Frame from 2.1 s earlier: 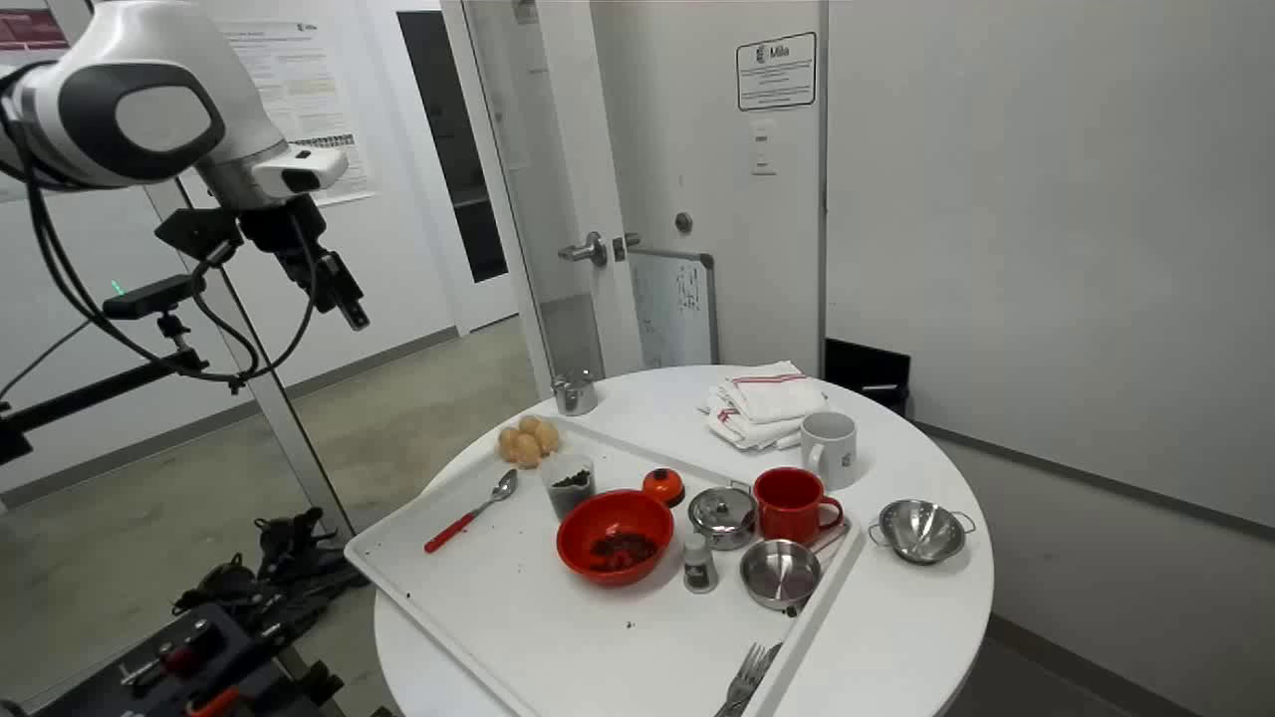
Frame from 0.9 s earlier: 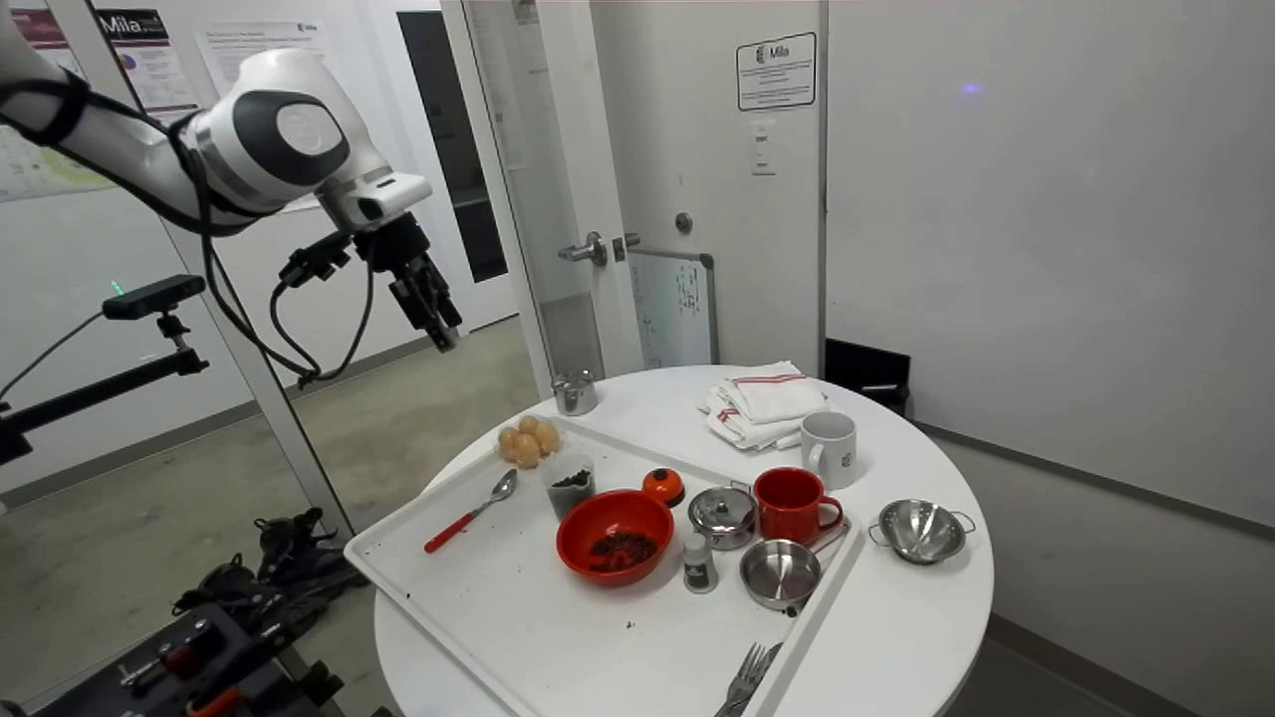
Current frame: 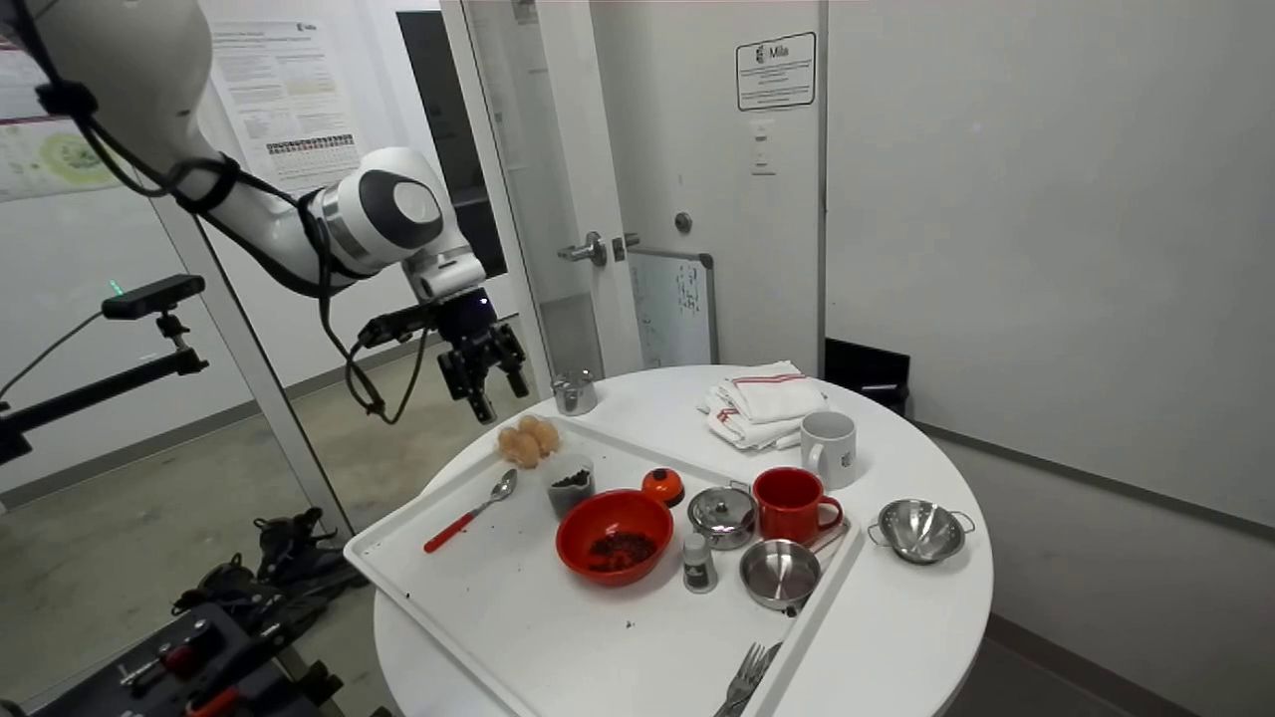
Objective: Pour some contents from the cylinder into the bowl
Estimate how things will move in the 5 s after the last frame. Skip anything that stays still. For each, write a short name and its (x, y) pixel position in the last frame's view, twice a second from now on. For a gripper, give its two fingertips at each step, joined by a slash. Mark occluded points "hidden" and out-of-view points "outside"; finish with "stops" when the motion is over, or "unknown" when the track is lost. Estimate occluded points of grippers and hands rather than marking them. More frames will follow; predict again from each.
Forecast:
clear plastic cup with dark contents: (570, 486) (570, 486) (570, 486) (570, 486) (570, 486) (570, 486) (570, 486) (567, 484) (561, 480) (547, 478) (542, 488)
gripper: (494, 421)/(525, 396) (483, 465)/(532, 440) (502, 462)/(545, 436) (514, 456)/(560, 430) (528, 464)/(573, 439) (535, 469)/(577, 444) (533, 470)/(569, 449) (545, 477)/(559, 470) (537, 466)/(550, 459) (518, 452)/(532, 444) (516, 467)/(530, 459)

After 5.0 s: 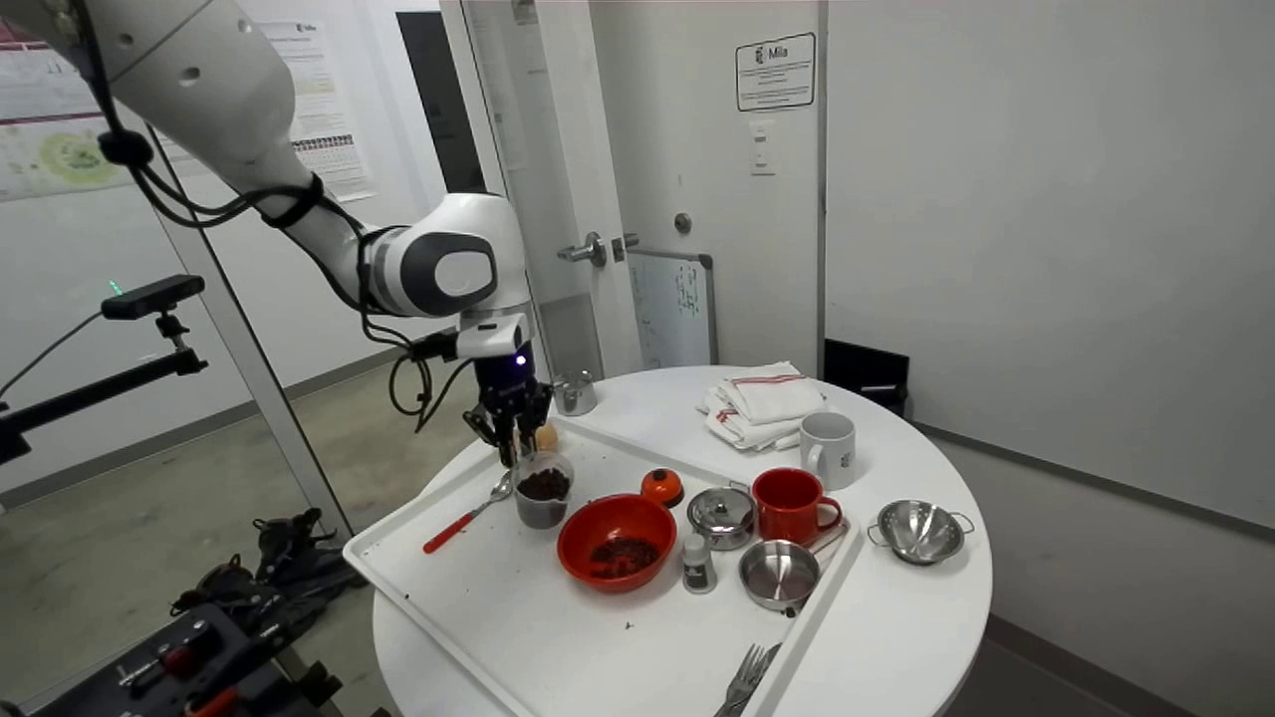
clear plastic cup with dark contents: (542, 488) (540, 484) (544, 488) (555, 471) (567, 454) (577, 438) (566, 434) (550, 433) (521, 448) (516, 471) (507, 495)
gripper: (516, 467)/(530, 459) (515, 463)/(529, 455) (520, 464)/(535, 457) (542, 449)/(560, 444) (550, 422)/(567, 417) (555, 413)/(571, 406) (545, 397)/(562, 389) (525, 410)/(541, 401) (491, 429)/(505, 419) (491, 444)/(505, 435) (471, 476)/(485, 468)

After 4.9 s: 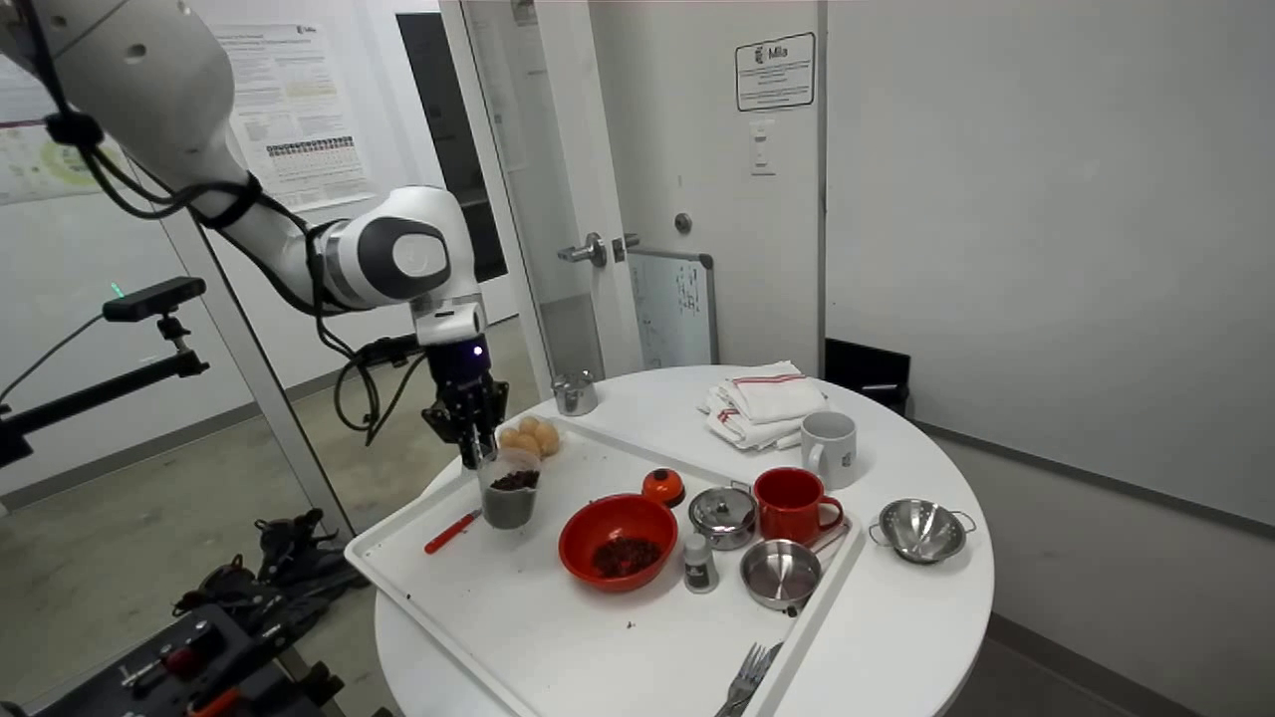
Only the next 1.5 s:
clear plastic cup with dark contents: (508, 488) (505, 513) (516, 528) (520, 528)
gripper: (478, 467)/(491, 459) (472, 493)/(484, 485) (487, 513)/(500, 506) (481, 513)/(507, 499)

